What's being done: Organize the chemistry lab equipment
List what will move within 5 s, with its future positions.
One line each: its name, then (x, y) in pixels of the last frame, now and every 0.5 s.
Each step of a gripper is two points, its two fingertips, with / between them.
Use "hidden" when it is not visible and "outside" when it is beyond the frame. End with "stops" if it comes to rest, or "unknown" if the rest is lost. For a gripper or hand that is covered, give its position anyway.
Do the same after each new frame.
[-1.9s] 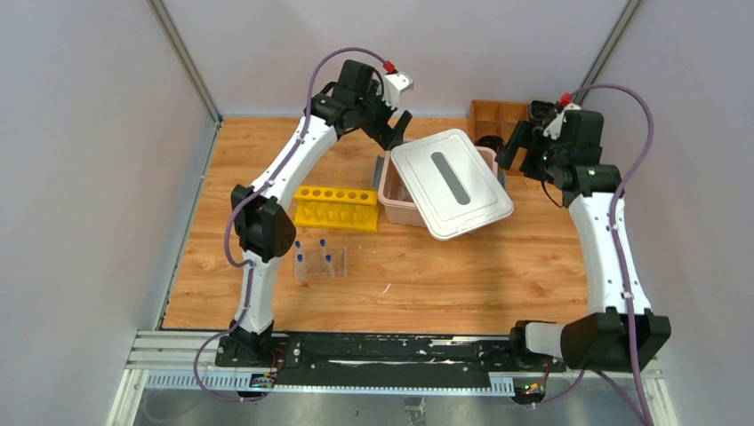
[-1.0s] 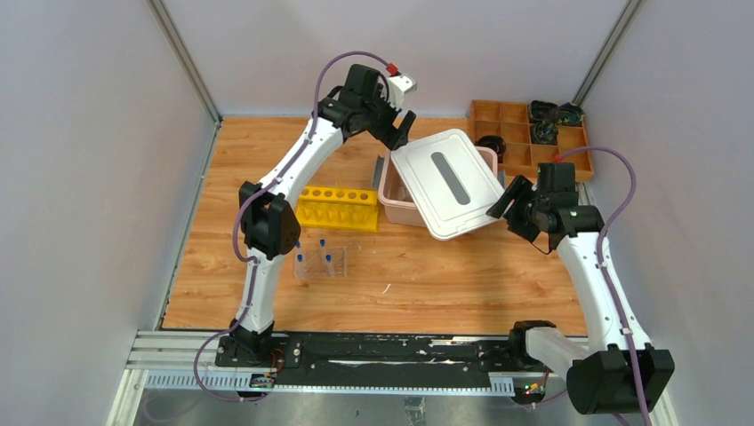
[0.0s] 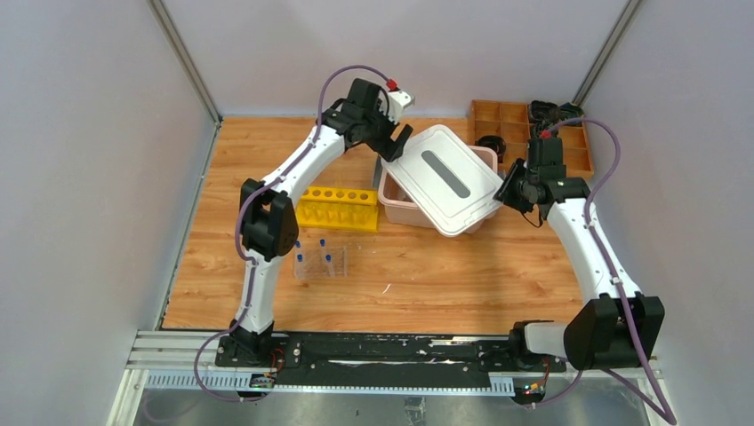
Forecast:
robot's left gripper: (382, 136)/(402, 154) (375, 145)/(395, 165) (371, 157)/(391, 177) (379, 163)/(398, 181) (376, 162)/(396, 181) (374, 155)/(395, 174) (371, 156)/(389, 171) stops
robot's right gripper: (496, 197)/(504, 201) (497, 182)/(505, 185) (495, 164)/(501, 166) (495, 156)/(501, 158) (493, 154)/(499, 155) (486, 152)/(492, 153) (486, 151)/(498, 154) (489, 146)/(521, 157) (485, 173)/(506, 191) (478, 172)/(491, 188) (484, 177)/(494, 186)

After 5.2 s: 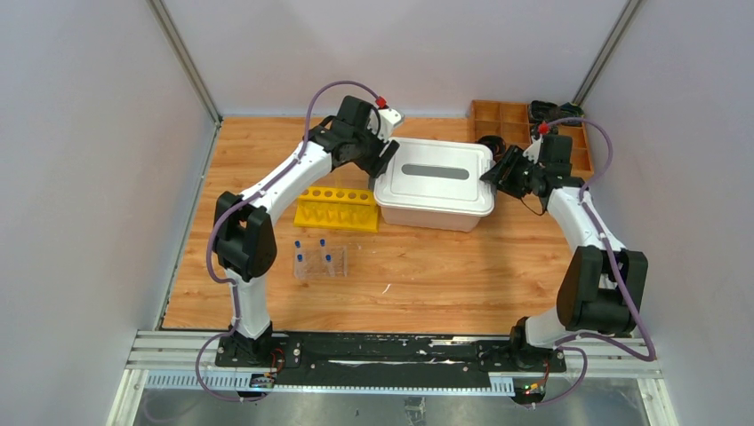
robot's left gripper: (370, 155)/(387, 170) (368, 152)/(387, 170) (367, 151)/(392, 164) (376, 171)/(399, 177) (385, 171)/(402, 175) (386, 168)/(402, 174) (389, 167)/(403, 174) (388, 165)/(401, 172) (367, 144)/(393, 162) (254, 155)/(290, 167) (252, 224)/(285, 230)
robot's right gripper: (481, 178)/(492, 185) (481, 180)/(492, 184) (493, 186)/(505, 190) (494, 188)/(506, 192) (494, 188)/(506, 192) (493, 189)/(505, 192) (493, 189)/(504, 192) (490, 185)/(502, 188) (479, 169)/(510, 176) (506, 199)/(543, 209) (515, 231)/(548, 244)

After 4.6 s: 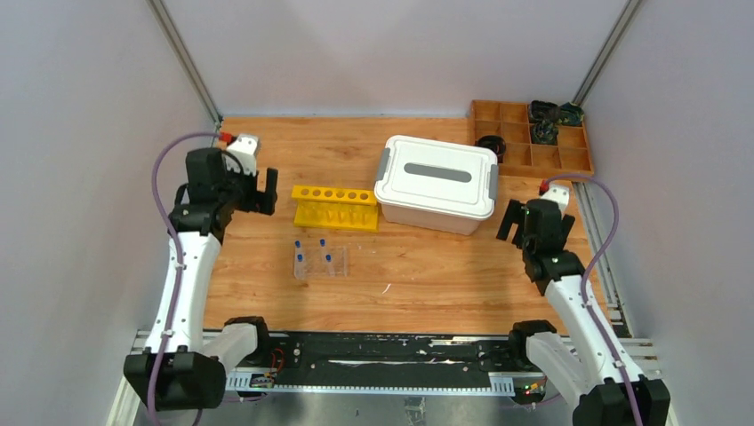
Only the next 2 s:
robot's left gripper: (241, 186)/(277, 195) (255, 220)/(287, 225) (260, 206)/(291, 209) stops
robot's right gripper: (509, 224)/(545, 235) (517, 224)/(550, 238) (512, 221)/(546, 231) (502, 223)/(536, 228) (501, 219)/(535, 223)

